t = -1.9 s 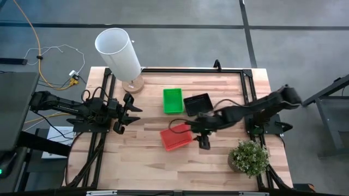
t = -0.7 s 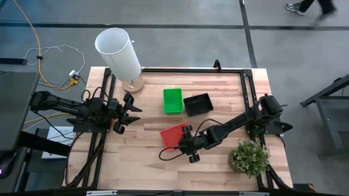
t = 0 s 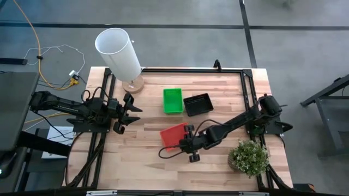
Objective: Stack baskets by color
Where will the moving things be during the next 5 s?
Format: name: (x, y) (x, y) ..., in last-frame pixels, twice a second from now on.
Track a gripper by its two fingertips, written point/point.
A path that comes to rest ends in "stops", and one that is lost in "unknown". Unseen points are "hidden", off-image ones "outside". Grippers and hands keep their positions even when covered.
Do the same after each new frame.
robot's left gripper: (142, 111)/(140, 118) (142, 111)/(140, 118) (142, 111)/(140, 118) (142, 111)/(140, 118) (142, 111)/(140, 118) (142, 111)/(140, 118) (142, 111)/(140, 118) (142, 113)/(140, 120) (140, 102)/(139, 106) (136, 99)/(136, 99) (137, 104)/(137, 104)
robot's right gripper: (183, 147)/(182, 143) (182, 147)/(181, 144) (182, 146)/(182, 146) (181, 148)/(181, 148) (181, 148)/(181, 147) (189, 141)/(188, 135) (194, 127)/(194, 122) (194, 119)/(194, 113) (198, 116)/(198, 111) (199, 115)/(199, 109) (205, 111)/(205, 105)

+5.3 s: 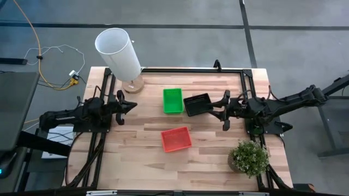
robot's right gripper: (207, 110)/(207, 105) (211, 105)/(212, 101) (221, 102)/(221, 102) (223, 101)/(223, 101) (219, 107)/(219, 107) stops

